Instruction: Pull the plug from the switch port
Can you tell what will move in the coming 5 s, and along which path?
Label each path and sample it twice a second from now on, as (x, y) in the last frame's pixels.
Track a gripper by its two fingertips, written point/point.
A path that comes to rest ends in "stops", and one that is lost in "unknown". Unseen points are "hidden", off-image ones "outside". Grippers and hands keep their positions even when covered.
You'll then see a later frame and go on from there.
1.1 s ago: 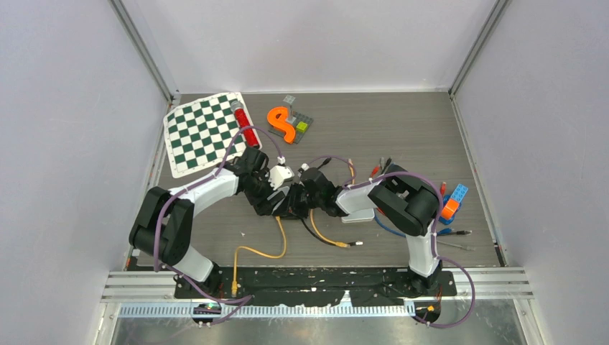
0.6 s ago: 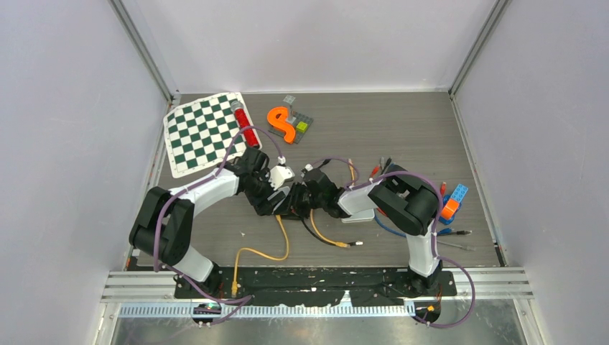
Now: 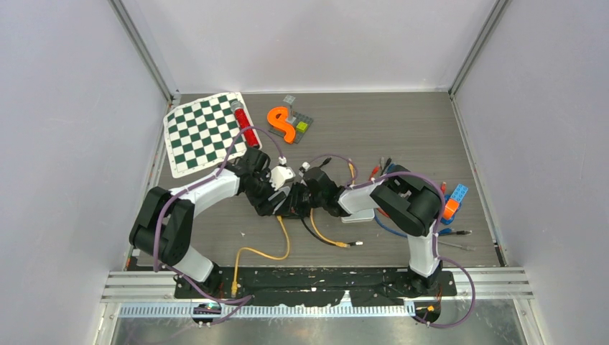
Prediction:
yellow ethernet cable: (264, 254) (265, 256) (266, 259) (269, 261) (293, 254) (335, 234) (338, 241) (334, 240) (328, 235) (322, 230) (317, 225)
robot's left gripper: (262, 197)/(271, 213) (262, 197)/(271, 213) (261, 197)/(270, 212) (260, 194)/(270, 211) (255, 184)/(270, 206) (240, 158)/(266, 173) (240, 163)/(267, 174) (236, 168)/(264, 178) (231, 173)/(259, 180) (235, 187)/(262, 188) (243, 196)/(268, 196)
robot's right gripper: (278, 214)/(280, 215) (279, 216)/(281, 217) (282, 222)/(284, 222) (288, 212)/(290, 213) (310, 211)/(312, 210) (341, 189)/(343, 187) (325, 194)/(327, 192) (299, 168)/(301, 167) (299, 168)/(311, 164) (285, 195)/(294, 192) (279, 207)/(289, 206)

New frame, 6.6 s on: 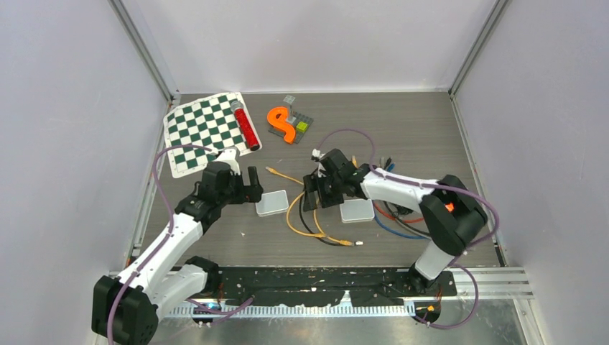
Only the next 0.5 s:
robot's right gripper: (305, 209)/(322, 206) (379, 168)/(408, 171)

